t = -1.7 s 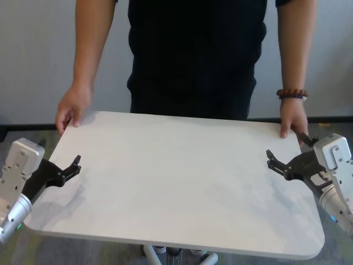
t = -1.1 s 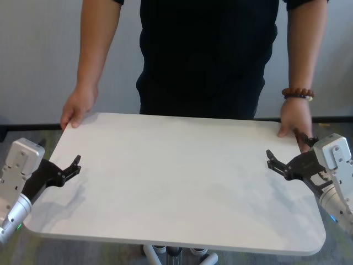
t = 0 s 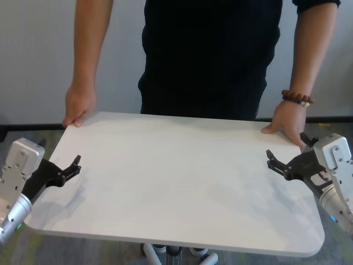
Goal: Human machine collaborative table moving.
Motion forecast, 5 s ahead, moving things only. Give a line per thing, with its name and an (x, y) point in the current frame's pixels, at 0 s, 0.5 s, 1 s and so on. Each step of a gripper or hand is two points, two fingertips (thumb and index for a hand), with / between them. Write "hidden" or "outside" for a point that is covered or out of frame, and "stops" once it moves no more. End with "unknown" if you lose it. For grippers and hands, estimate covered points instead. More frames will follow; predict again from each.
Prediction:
left gripper: (44, 140)/(79, 156) (43, 140)/(78, 156) (43, 140)/(77, 155) (28, 151)/(65, 169) (11, 165)/(50, 186) (9, 184)/(45, 209) (31, 212)/(56, 242) (41, 221)/(60, 252) (42, 218)/(60, 247) (42, 212)/(60, 240) (48, 210)/(64, 237)
right gripper: (302, 134)/(268, 151) (301, 133)/(268, 151) (301, 133)/(267, 151) (296, 148)/(263, 171) (290, 167)/(258, 196) (283, 187)/(254, 221) (275, 208)/(251, 245) (269, 217)/(249, 254) (264, 219)/(248, 254) (262, 214)/(247, 249) (262, 212)/(247, 246)
hand on the right: (264, 131)/(303, 149) (264, 130)/(303, 148) (263, 130)/(303, 148) (262, 129)/(301, 147) (260, 129)/(299, 146) stops

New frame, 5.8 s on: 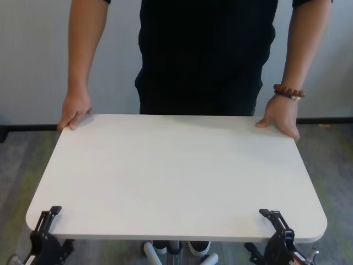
right gripper: (261, 211)/(245, 243) (261, 206)/(245, 239) (261, 202)/(245, 235) (261, 201)/(246, 234) (261, 199)/(249, 235) (261, 200)/(249, 235) (260, 200)/(248, 235) (258, 204)/(250, 231) (257, 209)/(252, 225) (256, 211)/(254, 220) (256, 211)/(254, 220)
hand on the left: (72, 128)/(60, 130) (71, 126)/(62, 127) (71, 124)/(64, 124) (69, 124)/(65, 123) (70, 122)/(65, 120) stops

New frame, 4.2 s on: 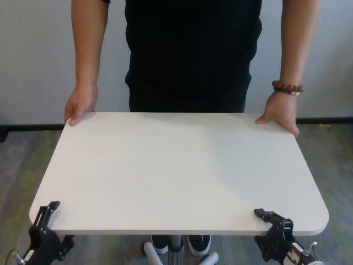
left gripper: (57, 203)/(73, 231) (58, 203)/(73, 231) (58, 203)/(74, 230) (60, 206)/(71, 225) (61, 207)/(70, 222) (62, 208)/(68, 220) (62, 209)/(67, 219) (62, 209)/(66, 218) (62, 209)/(66, 218) (62, 210)/(66, 218) (66, 208)/(70, 217)
hand on the left: (72, 124)/(66, 123) (73, 122)/(67, 121) (74, 121)/(68, 119) (74, 122)/(68, 120) (73, 123)/(68, 120) (72, 125)/(67, 122) (71, 125)/(67, 122) (71, 126)/(67, 122) (69, 129)/(64, 127) stops
hand on the right: (258, 121)/(297, 136) (258, 121)/(298, 136) (259, 121)/(299, 135) (264, 124)/(299, 136) (281, 133)/(298, 136) (281, 134)/(298, 135) (284, 136)/(298, 136) (288, 139)/(299, 139) (290, 140)/(300, 141) (291, 140)/(300, 141) (294, 138)/(302, 138)

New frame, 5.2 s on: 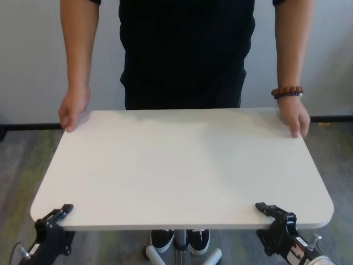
white rolling table: (182, 176) (183, 163) (184, 153) (185, 148) (186, 145) (187, 143) (191, 142) (194, 144) stops
left gripper: (70, 206)/(74, 215) (78, 190)/(81, 199) (83, 177)/(87, 186) (87, 171)/(91, 180) (92, 167)/(95, 176) (96, 164)/(99, 173) (102, 163)/(104, 172) (107, 164)/(109, 173) (111, 165)/(114, 174) (110, 167)/(113, 176) (110, 168)/(113, 177)
right gripper: (257, 205)/(255, 214) (255, 190)/(253, 199) (252, 180)/(250, 189) (248, 175)/(247, 184) (244, 171)/(243, 180) (240, 167)/(239, 176) (239, 165)/(238, 174) (241, 166)/(240, 175) (243, 167)/(242, 176) (240, 169)/(239, 178) (239, 169)/(238, 178)
hand on the left: (69, 130)/(63, 129) (69, 117)/(63, 116) (71, 105)/(64, 105) (74, 99)/(66, 99) (77, 96)/(69, 97) (80, 94)/(71, 94) (85, 96)/(76, 95) (89, 98)/(80, 98) (93, 99)/(84, 98) (93, 103)/(84, 102) (93, 103)/(84, 102)
hand on the right: (296, 136)/(304, 136) (296, 123)/(304, 124) (296, 114)/(303, 115) (295, 109)/(302, 110) (295, 106)/(301, 107) (295, 103)/(300, 103) (295, 103)/(301, 103) (296, 105)/(301, 106) (296, 107)/(301, 108) stops

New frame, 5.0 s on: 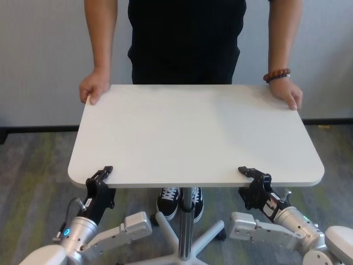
left gripper: (110, 168)/(113, 177) (110, 168)/(113, 177) (110, 167)/(116, 181) (109, 165)/(118, 185) (107, 166)/(119, 189) (104, 171)/(119, 198) (98, 178)/(119, 205) (86, 184)/(114, 211) (72, 197)/(102, 225) (63, 197)/(95, 226) (60, 184)/(94, 214)
right gripper: (239, 169)/(238, 178) (239, 169)/(238, 178) (240, 168)/(233, 184) (240, 166)/(231, 190) (242, 165)/(231, 193) (241, 165)/(228, 195) (248, 166)/(227, 197) (251, 172)/(224, 206) (247, 188)/(219, 223) (245, 190)/(216, 226) (244, 175)/(214, 212)
hand on the left: (93, 103)/(84, 102) (93, 103)/(83, 102) (93, 103)/(83, 102) (93, 102)/(83, 100) (92, 103)/(83, 102) (94, 102)/(84, 102) (92, 104)/(83, 106) (90, 110)/(81, 112) stops
hand on the right: (293, 109)/(299, 109) (293, 109)/(299, 109) (293, 108)/(299, 108) (294, 107)/(299, 107) (293, 106)/(299, 107) (293, 106)/(299, 107) (287, 110)/(304, 116) (284, 115)/(305, 119) stops

